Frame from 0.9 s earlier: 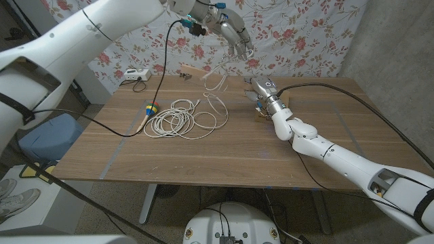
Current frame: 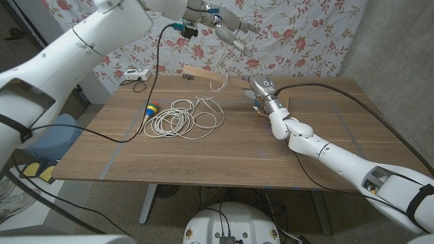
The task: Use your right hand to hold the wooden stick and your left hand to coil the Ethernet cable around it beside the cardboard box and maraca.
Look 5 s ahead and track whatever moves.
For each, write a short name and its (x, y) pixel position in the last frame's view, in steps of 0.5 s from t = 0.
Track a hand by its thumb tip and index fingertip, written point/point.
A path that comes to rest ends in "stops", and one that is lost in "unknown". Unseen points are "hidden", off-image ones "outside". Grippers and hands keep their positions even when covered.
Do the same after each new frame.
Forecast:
wooden stick: (222, 78) (231, 81) (240, 84) (244, 84) (246, 83) (256, 80) (264, 81) (273, 86) (278, 87) (276, 91) (273, 94)
white Ethernet cable: (186, 115) (187, 116) (187, 117) (188, 117) (189, 117) (190, 116) (192, 116) stops
left robot hand: (251, 56)/(260, 30) outside outside outside outside outside outside outside (192, 0)/(205, 0) stops
right robot hand: (243, 89)/(242, 78) (243, 90)/(241, 79) (243, 90)/(240, 79) (244, 89)/(241, 78) (246, 87)/(243, 77) (255, 85)/(252, 73) (263, 86)/(260, 74) (270, 90)/(267, 78) (275, 92)/(272, 81) (278, 93)/(274, 85) (278, 94)/(280, 85)

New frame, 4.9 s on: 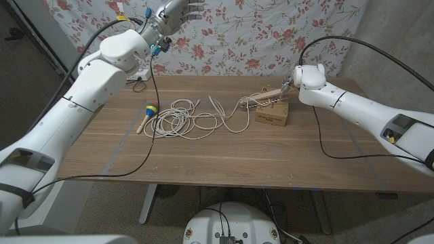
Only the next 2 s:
wooden stick: (273, 94) (273, 98) (269, 98) (258, 100) (258, 100)
cardboard box: (273, 108) (273, 108) (270, 109) (262, 111) (262, 111)
left robot hand: (191, 0)/(203, 0) (190, 0)/(203, 0) (187, 0)/(199, 0) (187, 1)/(195, 7) (178, 9)/(186, 17)
right robot hand: (279, 94)/(279, 85) (275, 94)/(281, 85) (273, 88)/(271, 83) (267, 72)/(264, 63) (277, 57)/(275, 50)

